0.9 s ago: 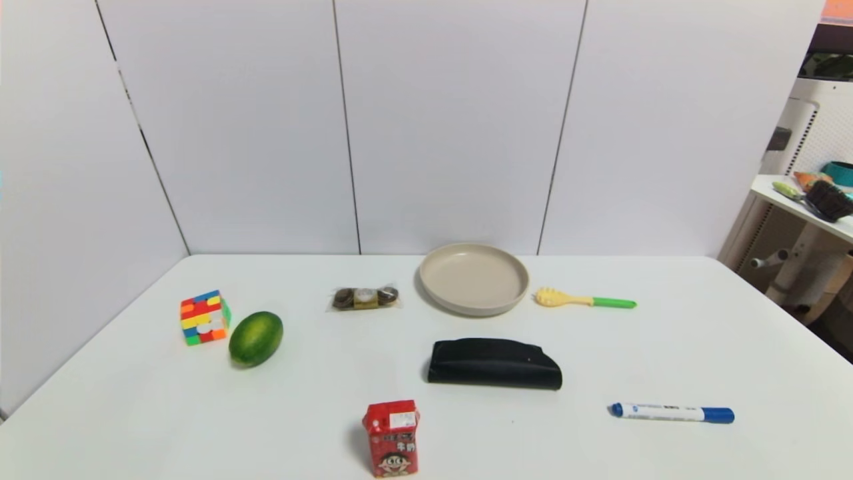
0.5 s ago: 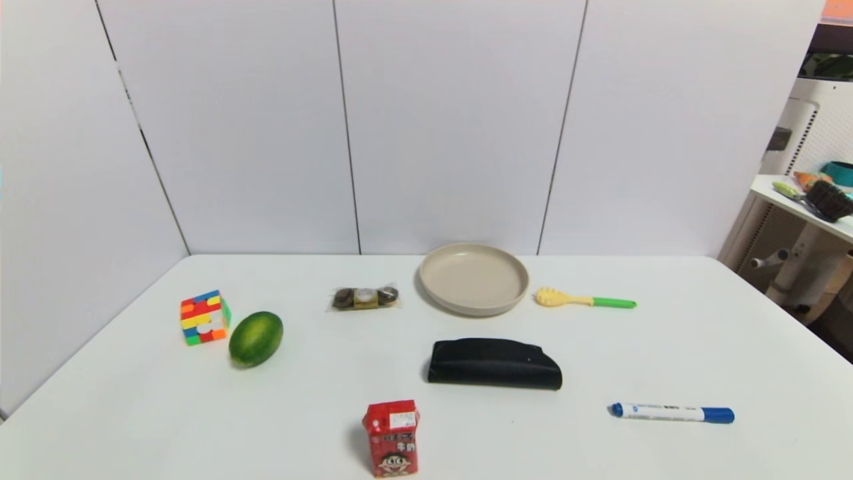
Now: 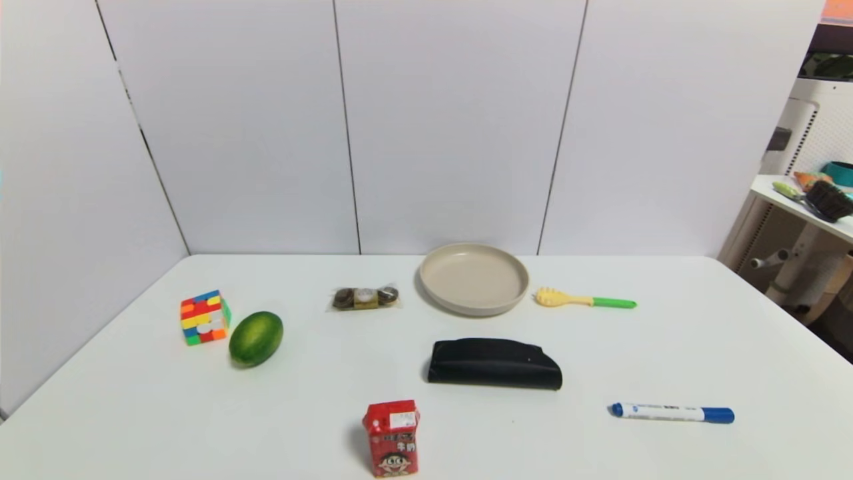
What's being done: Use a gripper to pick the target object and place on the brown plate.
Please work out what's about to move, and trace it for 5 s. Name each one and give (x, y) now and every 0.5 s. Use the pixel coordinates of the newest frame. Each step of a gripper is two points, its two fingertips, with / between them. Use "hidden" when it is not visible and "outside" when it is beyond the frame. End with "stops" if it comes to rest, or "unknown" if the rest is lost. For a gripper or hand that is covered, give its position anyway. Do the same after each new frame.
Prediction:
green mango: (256, 339) (256, 339) (256, 339) (256, 339) (256, 339) (256, 339) (256, 339) (254, 334) (260, 323) (326, 273) (417, 236)
robot's left gripper: outside outside/(67, 426) (138, 261)/(212, 278) (183, 303)/(248, 322) (205, 303)/(265, 322) (225, 306)/(281, 323) (234, 316)/(287, 331) (241, 330)/(277, 340) (244, 316)/(276, 326) (317, 260)/(346, 271) (408, 228)/(434, 239)

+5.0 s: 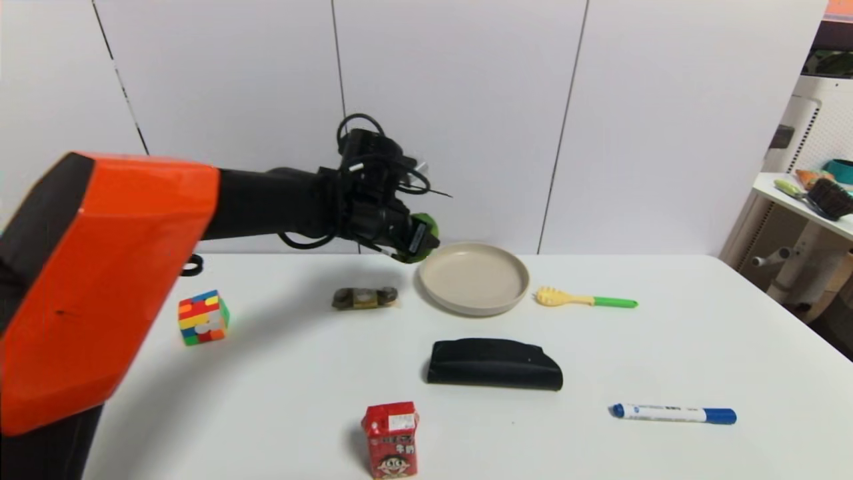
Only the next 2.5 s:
green mango: (417, 236) (459, 256) (463, 272) stops
robot's left gripper: (408, 228)/(434, 239) (451, 246)/(476, 259) (447, 248)/(482, 266) (396, 224)/(442, 249) (225, 318)/(283, 361) (41, 426)/(124, 475)

